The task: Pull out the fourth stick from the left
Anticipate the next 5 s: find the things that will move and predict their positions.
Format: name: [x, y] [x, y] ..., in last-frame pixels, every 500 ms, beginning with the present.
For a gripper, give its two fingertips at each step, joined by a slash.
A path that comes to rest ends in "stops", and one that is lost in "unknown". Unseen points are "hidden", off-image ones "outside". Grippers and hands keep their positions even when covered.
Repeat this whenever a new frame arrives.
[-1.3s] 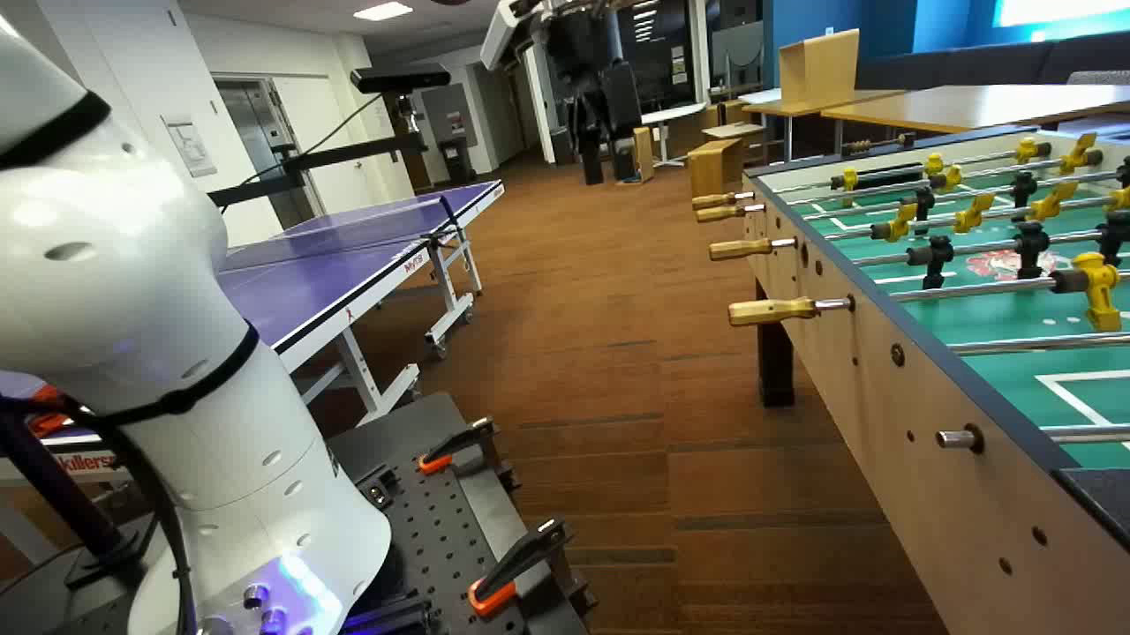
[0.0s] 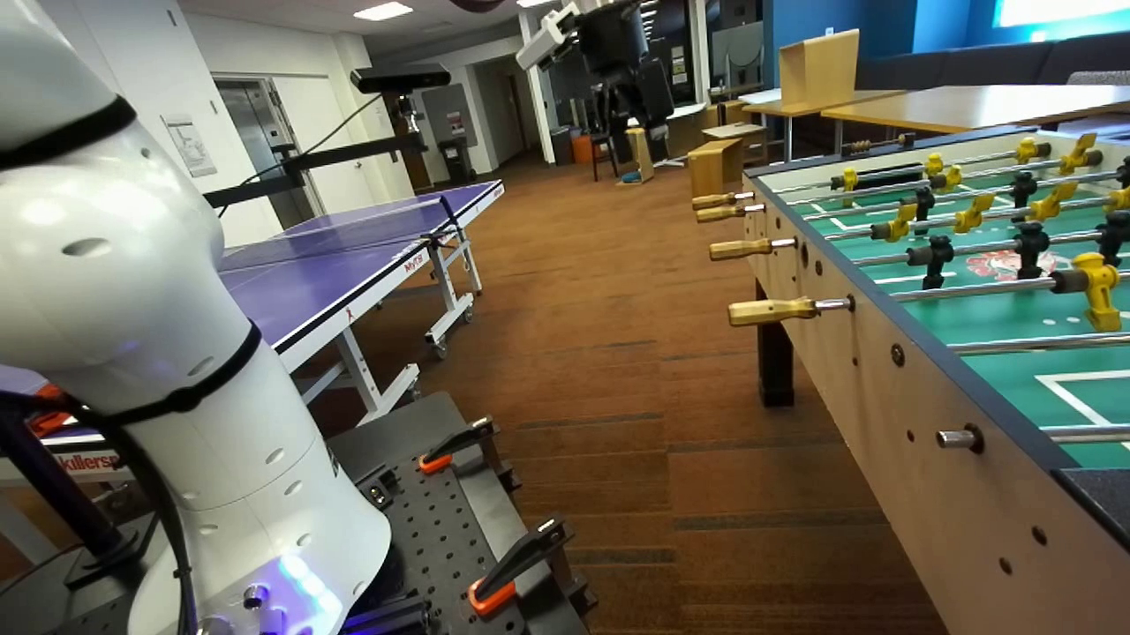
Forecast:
gripper: [662, 158]/[629, 160] [690, 172]/[661, 163] [693, 182]/[665, 170] [702, 197]/[678, 179] [720, 215]/[700, 194] [727, 227]/[711, 201] [735, 240]/[719, 214] [757, 245]/[741, 218] [758, 247]/[742, 221] [756, 259]/[740, 232] [752, 266]/[739, 238]

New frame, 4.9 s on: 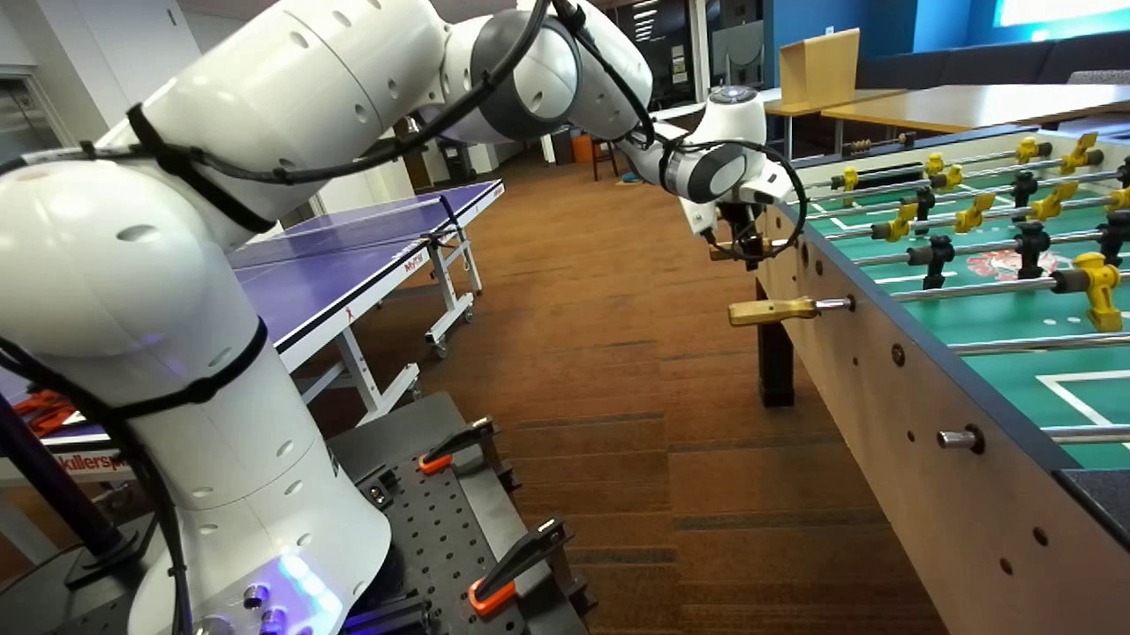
foosball rod with wooden handle and yellow players: [918, 224] [918, 224] [918, 224] [917, 224] [913, 224] [902, 224] [892, 225] [884, 228] [876, 230] stops
gripper: [753, 266]/[739, 239] [750, 265]/[738, 235] [744, 260]/[737, 241] [742, 255]/[737, 242] [736, 256]/[731, 243] [725, 257]/[720, 244] [708, 259]/[704, 246] [681, 262]/[677, 250] [644, 270]/[635, 249] [624, 210]/[607, 183] [651, 148]/[629, 125]

